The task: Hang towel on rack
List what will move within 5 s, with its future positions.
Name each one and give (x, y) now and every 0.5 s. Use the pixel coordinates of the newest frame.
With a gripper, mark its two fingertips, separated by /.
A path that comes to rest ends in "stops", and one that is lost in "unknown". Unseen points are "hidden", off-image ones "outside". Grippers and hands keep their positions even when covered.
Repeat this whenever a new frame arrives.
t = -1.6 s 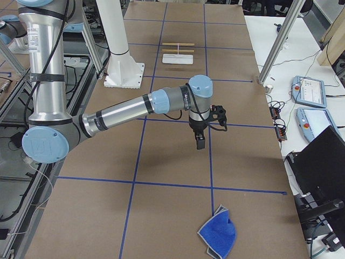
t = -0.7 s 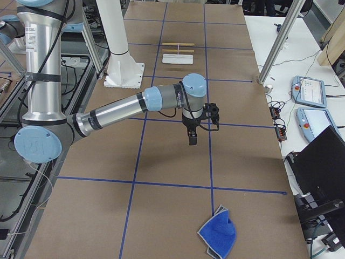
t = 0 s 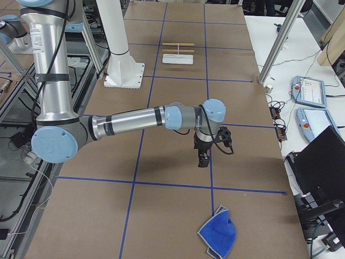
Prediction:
blue towel: (218, 233) (218, 233) (218, 233) (218, 233) (218, 234) (218, 234) (220, 232) (219, 194) (216, 140) (208, 110) (201, 80)
robot's left gripper: outside/(192, 1) outside/(192, 1) outside/(192, 1) outside/(193, 0) outside/(193, 0) outside outside/(192, 0) outside (205, 7)/(206, 7) (206, 15)/(210, 14) (198, 25)/(206, 24)
robot's right gripper: (196, 149)/(200, 166) (210, 176)/(217, 193) (219, 194)/(228, 210) (219, 203)/(228, 216) (217, 208)/(225, 220) (218, 215)/(222, 221) (227, 214)/(227, 214) (234, 172)/(234, 172) (220, 115)/(220, 116) (207, 77)/(207, 77) (199, 56)/(199, 56)

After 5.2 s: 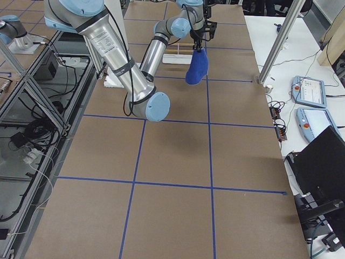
blue towel: (197, 67) (197, 64) (197, 62) (196, 61) (194, 60) (194, 59) (193, 58) (192, 57) (190, 56) (183, 52) (182, 50)
robot's left gripper: (194, 30)/(204, 29) (187, 39)/(199, 36) (187, 42)/(199, 38) (187, 42)/(199, 38) (188, 42)/(199, 39) (189, 44)/(198, 41) (194, 43)/(194, 43) (194, 44)/(194, 43) (190, 44)/(190, 44) (182, 40)/(182, 40) (186, 36)/(186, 36)
robot's right gripper: (199, 51)/(199, 52) (200, 47)/(200, 48) (198, 46)/(198, 46) (196, 45)/(196, 45) (194, 44)/(194, 44) (193, 43)/(193, 43) (193, 43)/(193, 43) (192, 41)/(190, 45) (189, 40)/(184, 53) (190, 45)/(186, 58) (193, 53)/(189, 66)

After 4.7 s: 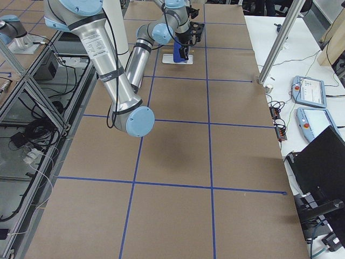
robot's left gripper: (183, 37)/(183, 37) (187, 35)/(188, 35) (187, 35)/(187, 35) (185, 35)/(186, 35) (184, 36)/(187, 35) (185, 33)/(190, 30) (198, 19)/(201, 16) (204, 3)/(204, 5) outside outside outside
robot's right gripper: (191, 47)/(187, 60) (193, 55)/(189, 68) (194, 59)/(190, 71) (195, 65)/(192, 77) (196, 67)/(193, 79) (197, 68)/(194, 80) (197, 82)/(196, 94) (203, 108)/(204, 122) (204, 136)/(208, 153) (201, 146)/(206, 163) (201, 146)/(206, 163)

